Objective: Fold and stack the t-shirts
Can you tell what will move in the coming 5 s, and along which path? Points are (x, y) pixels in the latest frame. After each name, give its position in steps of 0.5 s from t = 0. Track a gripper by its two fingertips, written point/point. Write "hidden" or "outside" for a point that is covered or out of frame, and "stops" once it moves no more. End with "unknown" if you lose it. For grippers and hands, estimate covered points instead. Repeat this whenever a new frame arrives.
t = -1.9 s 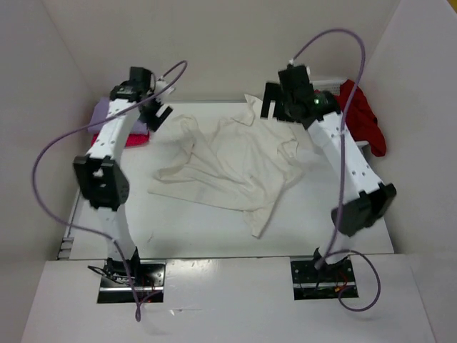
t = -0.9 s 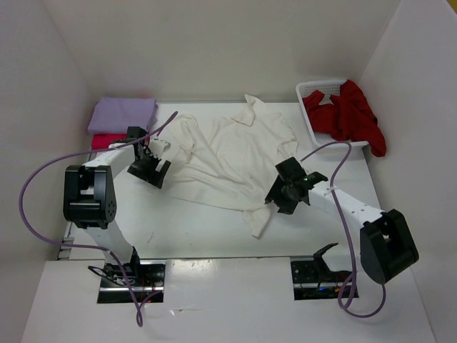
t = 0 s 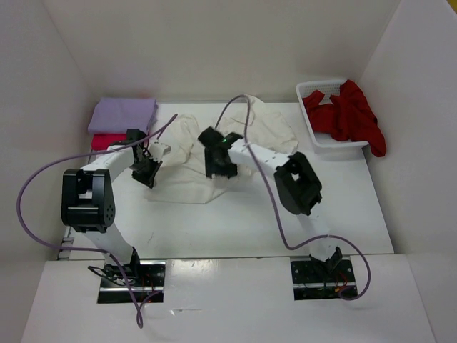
white t-shirt: (220, 152) (219, 152) (218, 152) (218, 152) (218, 152) (220, 159) (222, 166) (221, 166) (219, 167) (214, 104) (215, 136)
robot's left gripper: (152, 187)/(152, 187) (149, 190)/(149, 190) (148, 190)/(148, 190) (147, 190)/(147, 190) (146, 190)/(146, 190) (140, 186)/(140, 186) (137, 189)/(137, 189) (135, 193)/(135, 193) (134, 192)/(134, 192) (117, 71)/(117, 71) (131, 150)/(131, 150)
robot's right gripper: (213, 177)/(229, 176) (261, 168)/(261, 168) (248, 183)/(256, 186) (244, 179)/(252, 182) (241, 177)/(242, 178) (266, 191)/(266, 191) (271, 229)/(280, 233) (270, 230)/(283, 237) (268, 231)/(268, 231) (302, 60)/(302, 60) (296, 160)/(296, 160)

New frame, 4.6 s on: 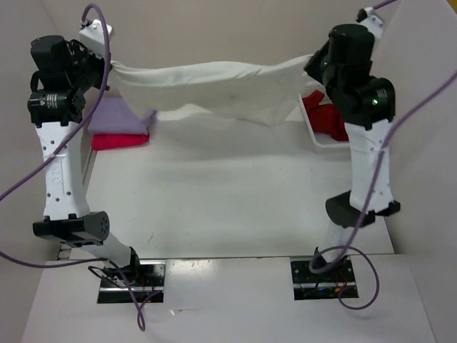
white t-shirt: (213, 90) (216, 147) (220, 177) (222, 174) (231, 113) (230, 114) (224, 164) (225, 176) (227, 171) stops
robot's left gripper: (113, 66)/(113, 66) (133, 172)/(133, 172) (133, 215)/(133, 215) (137, 200)/(137, 200) (124, 55)/(124, 55) (142, 120)/(142, 120) (138, 195)/(138, 195) (135, 200)/(135, 200) (141, 192)/(141, 192) (141, 188)/(141, 188) (125, 179)/(130, 178)
robot's right gripper: (312, 59)/(312, 59) (290, 188)/(290, 188) (289, 209)/(289, 209) (300, 203)/(300, 203) (327, 64)/(327, 64) (319, 132)/(319, 132) (292, 198)/(292, 198) (292, 200)/(292, 200) (292, 165)/(292, 165) (291, 166)/(291, 166) (287, 149)/(299, 154)

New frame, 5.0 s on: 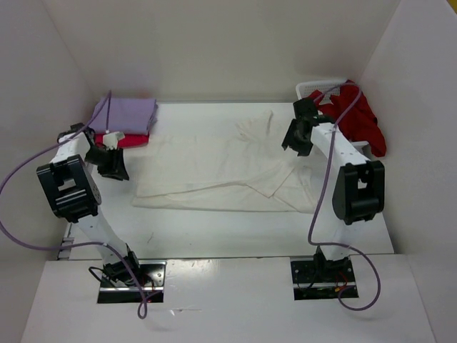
robot's left gripper: (125, 179)/(130, 178) (133, 187)/(139, 191) (143, 190)/(146, 196) (139, 183)/(144, 189) (137, 164)/(144, 170) (119, 155)/(130, 160) (130, 196)/(140, 200) (140, 197)/(141, 197) (140, 197)/(140, 197) (137, 200)/(137, 200) (137, 201)/(137, 201)
robot's right gripper: (287, 149)/(299, 154) (291, 195)/(291, 195) (287, 195)/(287, 195) (286, 200)/(286, 200) (286, 200)/(286, 200) (294, 184)/(301, 190) (310, 188)/(319, 199) (298, 200)/(304, 205) (304, 199)/(304, 199) (303, 187)/(311, 194) (309, 188)/(318, 204)

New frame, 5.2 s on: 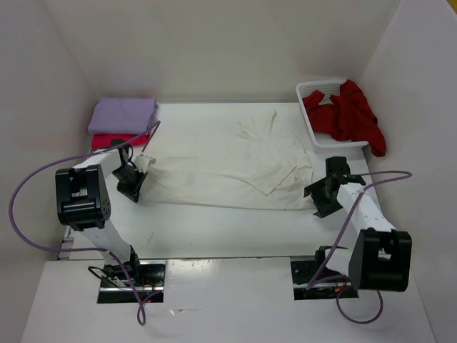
white t-shirt: (228, 166) (227, 168) (221, 177) (216, 188) (216, 194) stops
robot's left gripper: (138, 201)/(138, 201) (138, 202)/(138, 202) (127, 219)/(127, 219) (113, 228)/(113, 228) (93, 233)/(95, 235) (132, 119)/(138, 127) (195, 151)/(199, 158) (117, 163)/(127, 168) (120, 156)/(132, 159) (124, 160)/(135, 161) (129, 155)/(140, 156)
robot's right gripper: (306, 198)/(315, 213) (310, 208)/(310, 208) (301, 205)/(301, 205) (298, 208)/(300, 210) (294, 207)/(299, 214) (282, 212)/(282, 212) (288, 210)/(288, 210) (283, 140)/(289, 144) (263, 132)/(273, 137) (260, 130)/(270, 134) (257, 135)/(266, 138)

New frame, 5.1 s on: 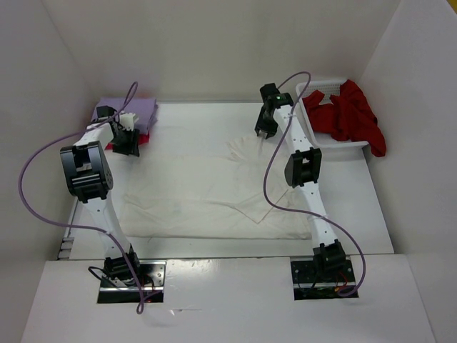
white t-shirt: (216, 194) (215, 193) (214, 195) (213, 203) (213, 207) stops
robot's left gripper: (130, 154)/(139, 155) (138, 156)/(138, 156) (131, 160)/(131, 160) (125, 177)/(125, 177) (127, 187)/(127, 187) (124, 187)/(124, 187) (113, 187)/(118, 191) (113, 190)/(118, 194) (117, 184)/(123, 189) (177, 156)/(183, 163) (247, 179)/(250, 188)
robot's right gripper: (258, 136)/(265, 138) (263, 139)/(263, 139) (268, 154)/(268, 154) (278, 189)/(278, 189) (276, 199)/(276, 199) (272, 203)/(281, 207) (259, 170)/(272, 176) (242, 180)/(252, 183) (248, 194)/(248, 194) (251, 202)/(258, 205) (278, 201)/(290, 209)

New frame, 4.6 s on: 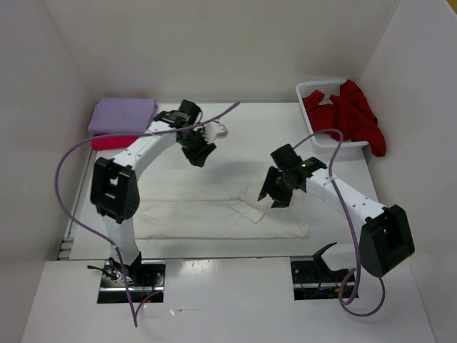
robot's left gripper: (199, 159)/(204, 167) (249, 177)/(252, 186) (248, 185)/(251, 191) (250, 189)/(250, 189) (247, 193)/(247, 193) (236, 206)/(236, 206) (225, 220)/(225, 220) (218, 203)/(219, 206) (144, 186)/(149, 189) (131, 188)/(137, 189) (129, 187)/(136, 189)
robot's right gripper: (259, 199)/(271, 205) (278, 204)/(290, 212) (278, 203)/(289, 212) (280, 207)/(285, 211) (280, 211)/(280, 211) (273, 226)/(279, 229) (275, 215)/(282, 219) (283, 188)/(292, 194) (287, 182)/(292, 185) (299, 187)/(300, 187) (300, 173)/(311, 183)

